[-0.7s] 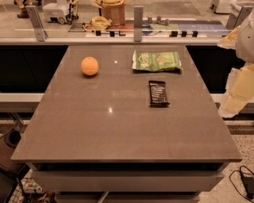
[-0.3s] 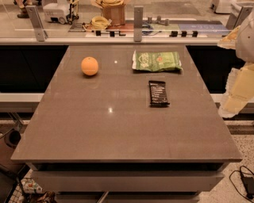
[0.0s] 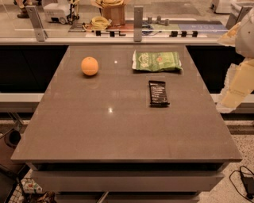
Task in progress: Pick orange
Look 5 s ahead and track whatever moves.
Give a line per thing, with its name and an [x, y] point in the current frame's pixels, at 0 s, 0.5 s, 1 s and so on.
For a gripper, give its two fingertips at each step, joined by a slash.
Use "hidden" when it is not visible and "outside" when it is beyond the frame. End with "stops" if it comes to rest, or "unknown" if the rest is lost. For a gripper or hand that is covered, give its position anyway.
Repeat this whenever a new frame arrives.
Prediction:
robot gripper: [222, 109]/[218, 42] [205, 100]/[209, 42] [179, 94]/[195, 42] [151, 88]/[176, 40] [126, 76]/[156, 36] [117, 76]/[145, 39] [108, 75]/[135, 41] [100, 76]/[125, 44] [92, 78]/[115, 48] [83, 79]/[105, 50] [76, 78]/[97, 52]

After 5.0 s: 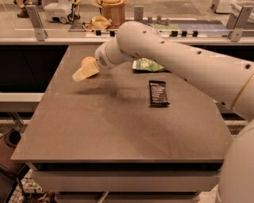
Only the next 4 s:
orange: [90, 66] [88, 67] [79, 69] [78, 68] [78, 66] [77, 63] [76, 60] [74, 46] [72, 34]
robot gripper: [76, 78]/[97, 52] [71, 79]/[89, 55] [73, 76]/[83, 63] [73, 76]/[82, 62] [72, 74]/[82, 60] [71, 71]/[81, 57] [71, 68]/[80, 54] [70, 55]/[79, 41] [68, 43]/[78, 29]

